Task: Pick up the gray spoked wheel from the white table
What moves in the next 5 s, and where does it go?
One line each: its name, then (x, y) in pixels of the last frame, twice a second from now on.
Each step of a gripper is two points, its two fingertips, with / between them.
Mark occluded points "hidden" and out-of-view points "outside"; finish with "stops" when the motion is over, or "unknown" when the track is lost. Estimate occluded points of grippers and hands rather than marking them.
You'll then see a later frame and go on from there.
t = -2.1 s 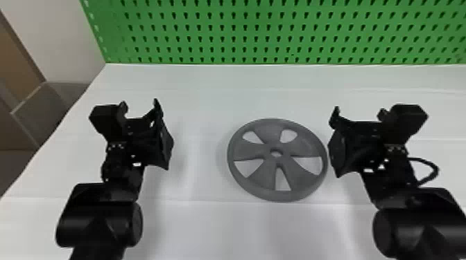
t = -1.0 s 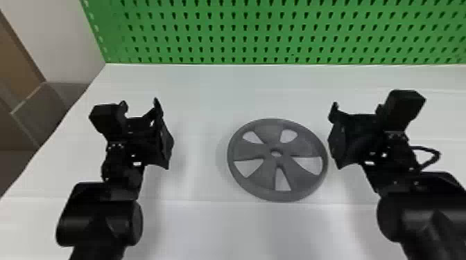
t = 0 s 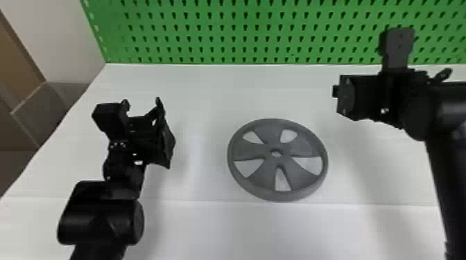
robot's left gripper: (132, 101)/(160, 99) (131, 101)/(160, 99) (132, 100)/(161, 99) (135, 98)/(164, 98) (138, 98)/(166, 98) (138, 98)/(167, 97) (138, 97)/(167, 97) (139, 96)/(167, 97) (141, 95)/(170, 97) (143, 94)/(172, 97) (147, 93)/(175, 97)
robot's right gripper: (337, 90)/(379, 89) (333, 98)/(373, 97) (338, 114)/(377, 113) (336, 120)/(374, 119) (340, 129)/(378, 129) (340, 131)/(378, 131) (336, 140)/(374, 138) (335, 145)/(372, 141) (327, 150)/(364, 148) (318, 152)/(353, 153) (317, 157)/(352, 160)

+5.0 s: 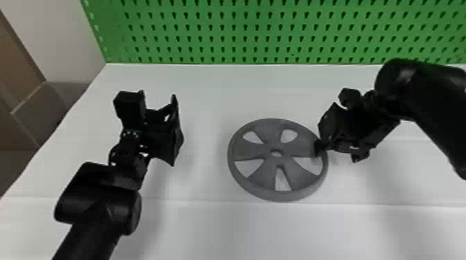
gray spoked wheel: (277, 158) (277, 158) (277, 158) (277, 158) (277, 158) (277, 158) (278, 159) (281, 159) (284, 153) (288, 147) (282, 115)
robot's right gripper: (317, 157)/(352, 160) (319, 160)/(353, 164) (312, 159)/(347, 162) (309, 162)/(343, 165) (310, 163)/(344, 167) (314, 163)/(339, 166) (322, 164)/(334, 165) (325, 165)/(329, 165) (326, 163)/(330, 163) (331, 148)/(336, 148) (325, 118)/(329, 118)

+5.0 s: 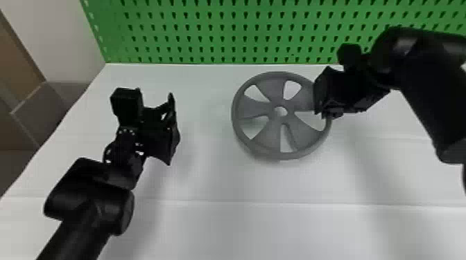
gray spoked wheel: (282, 115) (282, 76) (291, 49) (301, 52) (310, 54) (313, 65) (315, 74) (316, 75) (314, 77) (312, 80) (312, 80)
robot's left gripper: (144, 91)/(173, 95) (139, 90)/(168, 94) (134, 89)/(164, 91) (129, 86)/(159, 86) (127, 84)/(158, 83) (128, 85)/(158, 84) (128, 86)/(158, 85) (128, 85)/(159, 85) (126, 87)/(157, 87) stops
robot's right gripper: (325, 118)/(329, 118) (327, 80)/(331, 80) (337, 57)/(341, 57) (354, 47)/(359, 47) (365, 57)/(370, 58) (381, 67)/(387, 68) (371, 79)/(376, 79) (372, 79)/(377, 79) (367, 84)/(373, 84) stops

